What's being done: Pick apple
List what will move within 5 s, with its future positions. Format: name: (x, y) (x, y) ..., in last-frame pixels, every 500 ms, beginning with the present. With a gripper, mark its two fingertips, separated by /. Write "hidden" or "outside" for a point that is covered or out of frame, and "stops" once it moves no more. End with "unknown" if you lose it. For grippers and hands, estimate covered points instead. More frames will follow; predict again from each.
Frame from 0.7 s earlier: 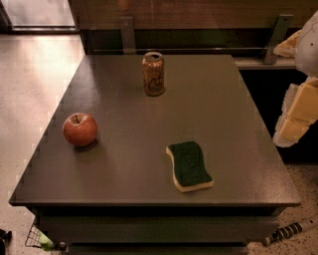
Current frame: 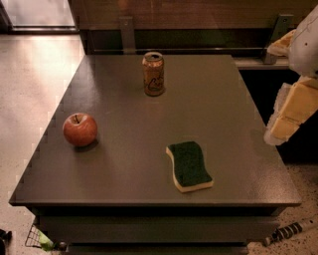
red apple: (80, 129) (80, 129) (80, 129) (80, 129) (80, 129) (80, 129) (80, 129) (80, 129) (78, 130) (76, 131) (74, 132)
robot gripper: (268, 140)/(269, 50) (223, 142)/(232, 57) (177, 144)/(195, 63) (148, 140)/(169, 64) (128, 139)/(149, 69) (106, 142)/(126, 78) (90, 151)/(111, 88) (76, 159)/(97, 97) (66, 154)/(82, 106) (60, 145)/(70, 114) (59, 145)/(68, 116)

